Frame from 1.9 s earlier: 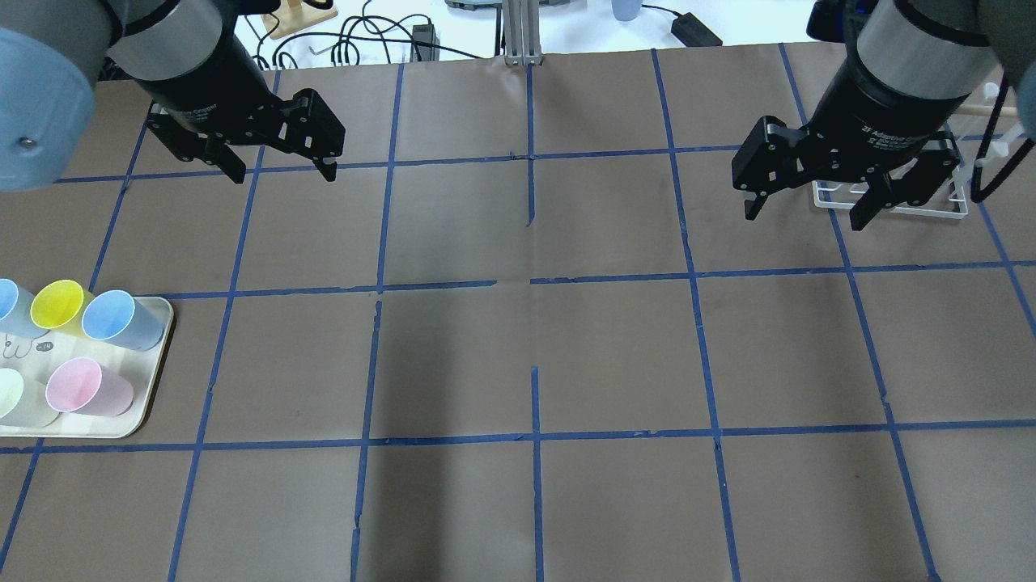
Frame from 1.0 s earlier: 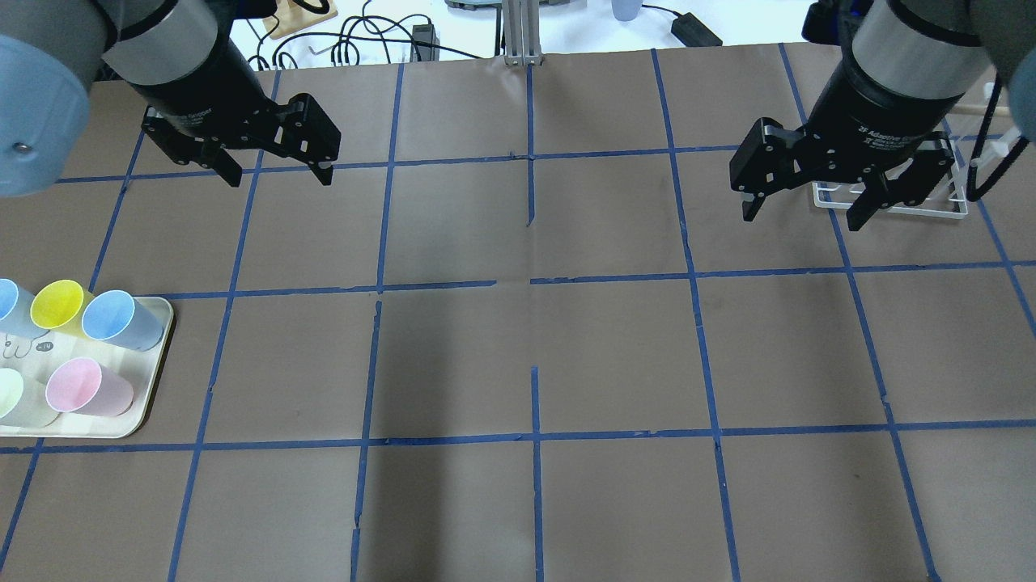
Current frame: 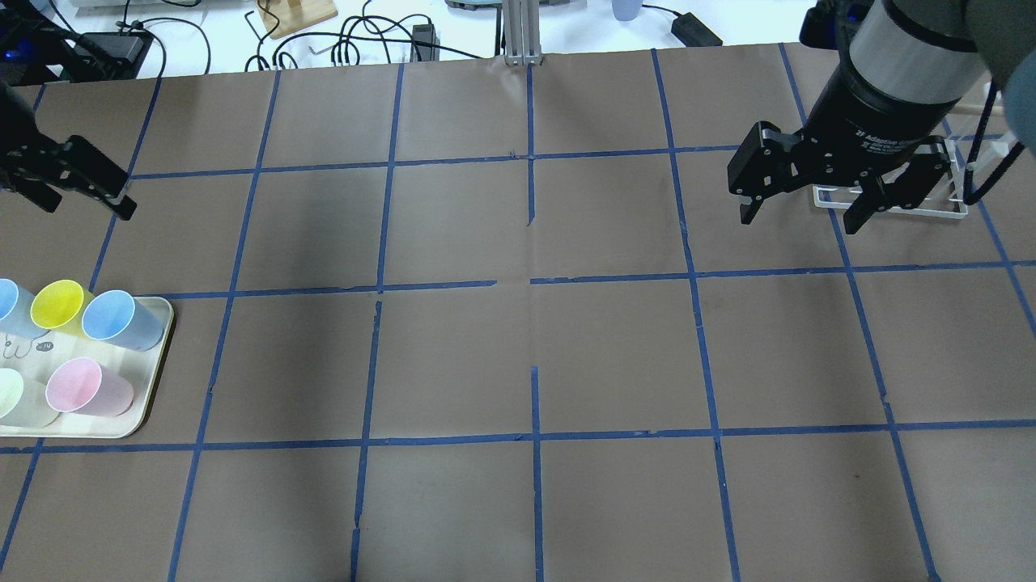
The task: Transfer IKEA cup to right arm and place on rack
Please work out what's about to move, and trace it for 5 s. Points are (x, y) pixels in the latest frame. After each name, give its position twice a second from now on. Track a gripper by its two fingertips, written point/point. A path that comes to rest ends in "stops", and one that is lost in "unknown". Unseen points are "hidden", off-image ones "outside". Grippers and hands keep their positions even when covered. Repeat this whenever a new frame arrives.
light blue cup: (13, 309) (13, 309) (13, 309) (13, 309) (13, 309) (13, 309) (11, 309) (3, 303) (7, 262) (43, 224) (169, 193)
robot's left gripper: (58, 206)/(128, 213) outside/(41, 250) outside outside outside outside/(4, 318) outside/(1, 315) outside outside (21, 226)/(22, 226) (156, 210)/(157, 209)
robot's right gripper: (749, 217)/(843, 226) (748, 217)/(841, 227) (747, 218)/(840, 228) (746, 219)/(840, 229) (745, 219)/(838, 229) (728, 211)/(817, 220) (651, 176)/(728, 201) (571, 103)/(630, 162) (551, 59)/(581, 143) (572, 41)/(578, 135) (572, 41)/(576, 135)

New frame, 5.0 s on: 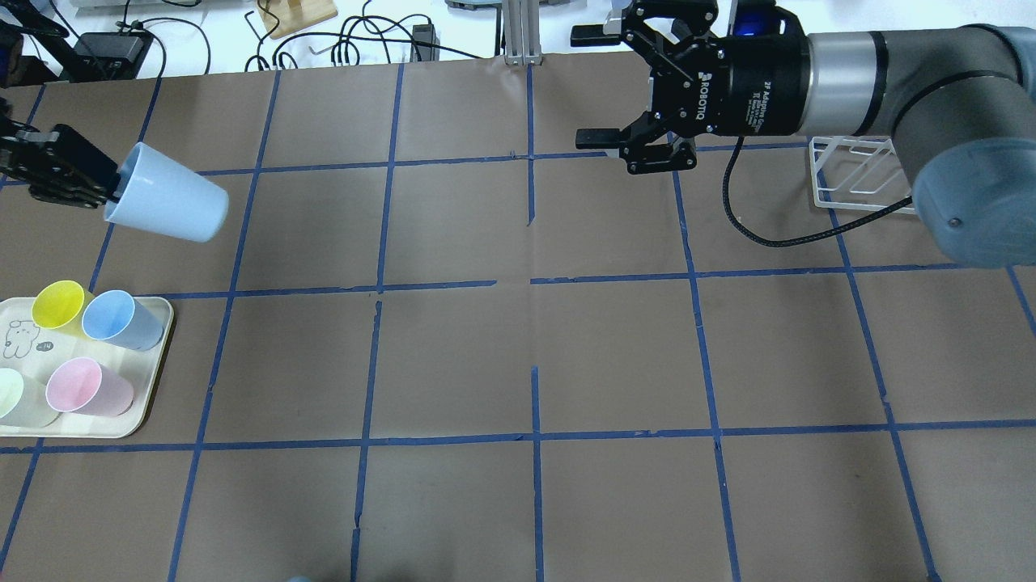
light blue cup: (167, 194) (289, 149) (388, 114) (470, 89) (506, 91) (513, 95) (518, 95) (522, 91) (529, 82) (567, 75) (607, 98)
robot's left gripper: (154, 210)/(155, 209) (289, 172)/(289, 170) (411, 122)/(411, 119) (475, 114)/(474, 111) (505, 115)/(505, 113) (514, 119)/(514, 117) (516, 122)/(516, 118) (504, 144)/(500, 88) (405, 186)/(402, 119) (323, 228)/(350, 178) (307, 230)/(377, 212)
robot's right gripper: (572, 41)/(576, 135) (571, 22)/(567, 116) (574, 28)/(562, 121) (553, 33)/(544, 127) (546, 39)/(538, 133) (527, 50)/(522, 132) (521, 57)/(518, 126) (528, 50)/(524, 121) (535, 41)/(530, 113) (574, 29)/(568, 101) (606, 61)/(621, 120)

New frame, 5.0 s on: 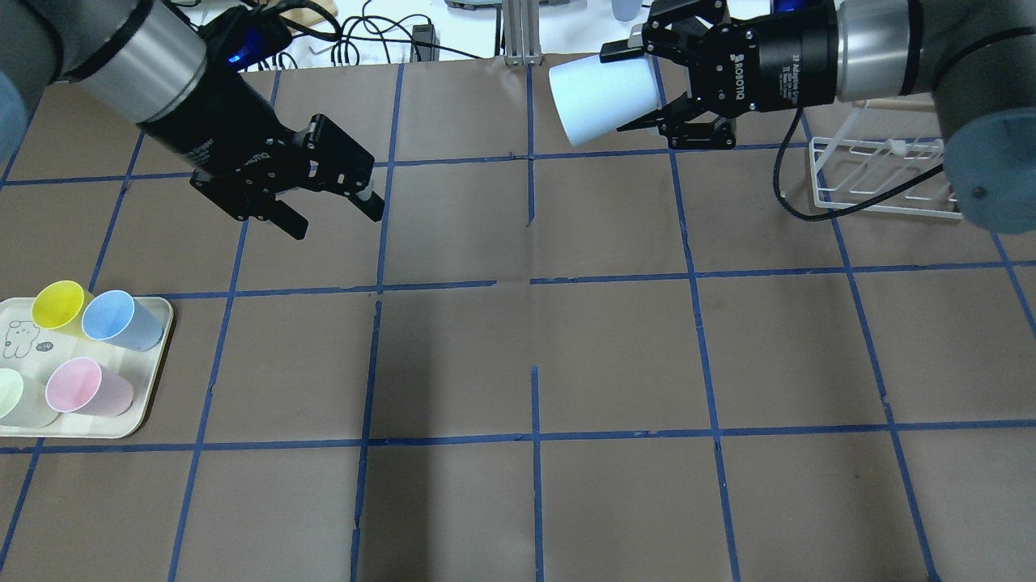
light blue cup: (605, 97) (700, 149) (783, 153) (864, 152) (923, 147) (921, 145) (914, 144) (908, 140) (902, 145) (897, 154) (892, 162)
robot's left gripper: (307, 230)/(377, 212) (275, 195)/(356, 193) (240, 189)/(323, 188) stops
robot's right gripper: (605, 60)/(620, 120) (682, 118)/(718, 160) (789, 164)/(842, 176) (860, 141)/(915, 135) (901, 136)/(954, 130) (899, 134)/(949, 129) (897, 127)/(946, 122) (889, 126)/(937, 122) (882, 133)/(929, 128) (876, 141)/(921, 137) (872, 150)/(919, 146)

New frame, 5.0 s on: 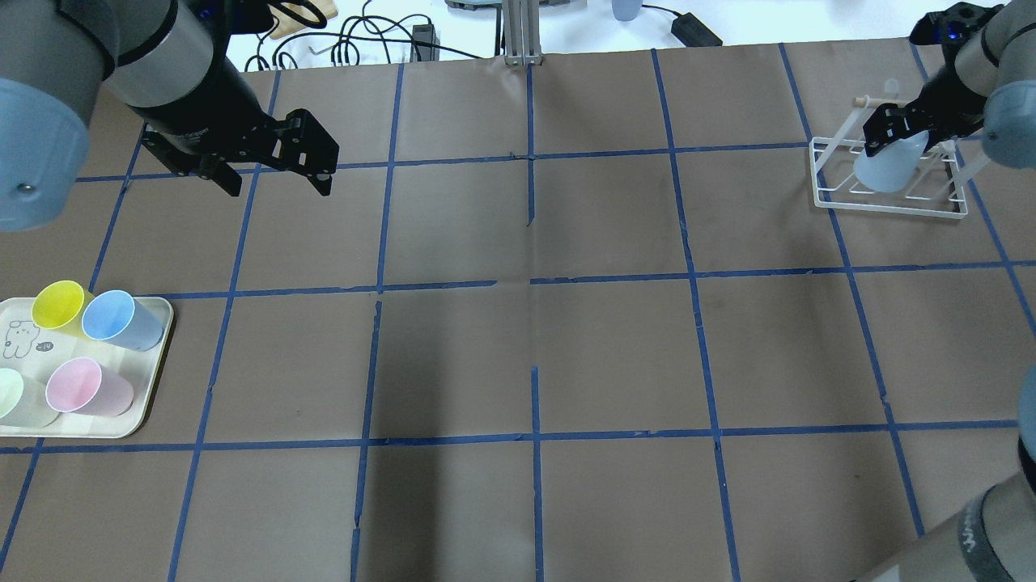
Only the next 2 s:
robot's right gripper: (872, 149)/(919, 146) (872, 144)/(937, 139) (892, 143)/(966, 144) (856, 179)/(944, 179) (765, 211)/(856, 209)

